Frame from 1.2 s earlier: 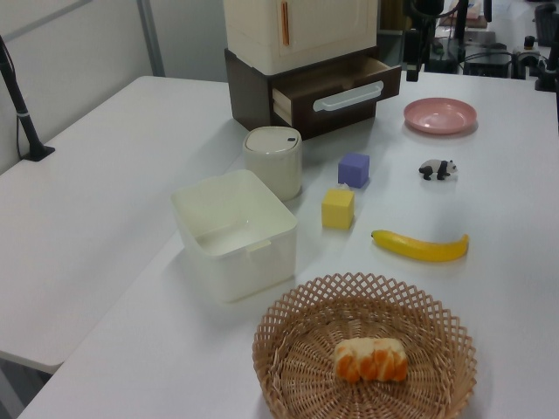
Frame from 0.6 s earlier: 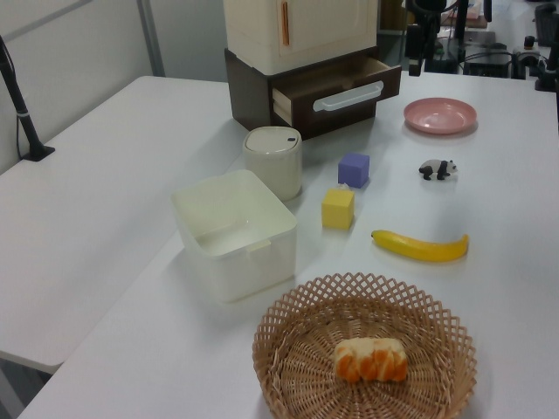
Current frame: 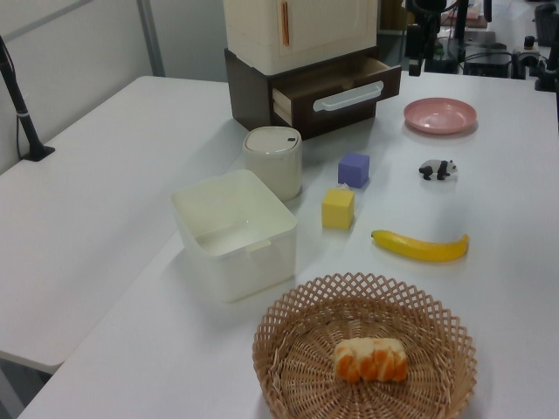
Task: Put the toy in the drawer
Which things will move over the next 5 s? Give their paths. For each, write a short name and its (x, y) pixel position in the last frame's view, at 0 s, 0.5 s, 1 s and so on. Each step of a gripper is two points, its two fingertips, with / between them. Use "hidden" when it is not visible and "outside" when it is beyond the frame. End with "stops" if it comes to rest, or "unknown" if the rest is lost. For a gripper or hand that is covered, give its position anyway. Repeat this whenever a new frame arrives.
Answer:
black and white panda toy: (438, 169) (438, 169) (438, 169) (438, 169) (438, 169) (438, 170) (434, 165) (419, 139) (397, 78) (379, 65) (352, 66)
gripper: (427, 60)/(414, 76) (432, 56)/(417, 71) (442, 55)/(433, 71) (451, 89)/(446, 108) (445, 128)/(442, 148) (440, 153)/(437, 172) (438, 165)/(437, 173) (422, 136)/(420, 144) (397, 75)/(397, 84) (376, 60)/(380, 70) (345, 61)/(350, 72)

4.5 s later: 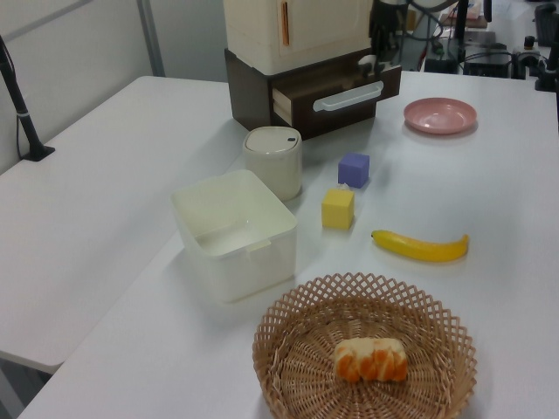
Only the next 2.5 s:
black and white panda toy: (376, 65) (350, 66) (331, 78) (320, 86) stops
gripper: (374, 60)/(378, 70) (345, 61)/(349, 72) (343, 50)/(352, 71) (341, 53)/(346, 74) (354, 63)/(352, 86) (399, 59)/(387, 73)

